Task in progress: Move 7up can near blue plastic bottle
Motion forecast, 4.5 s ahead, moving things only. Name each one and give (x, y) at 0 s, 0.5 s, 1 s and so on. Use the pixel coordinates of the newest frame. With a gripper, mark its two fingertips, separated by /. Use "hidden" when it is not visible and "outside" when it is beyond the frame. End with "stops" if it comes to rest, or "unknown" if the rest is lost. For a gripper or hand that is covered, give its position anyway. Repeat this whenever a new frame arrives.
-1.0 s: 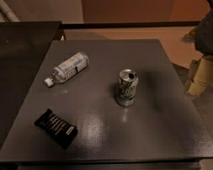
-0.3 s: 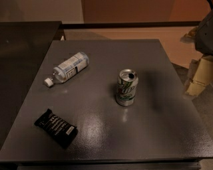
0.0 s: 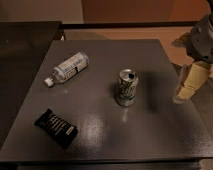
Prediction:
7up can: (127, 88) (127, 88) (127, 88) (127, 87) (126, 87) (121, 82) (111, 75) (99, 70) (91, 66) (87, 65)
robot gripper: (176, 101)/(172, 44) (156, 106)/(153, 52) (140, 109)/(138, 58) (131, 102)/(130, 65) (122, 95)/(122, 72) (115, 87)/(116, 66) (104, 77)/(105, 59) (92, 71)/(94, 55) (83, 67)/(86, 52) (80, 67)/(83, 53)

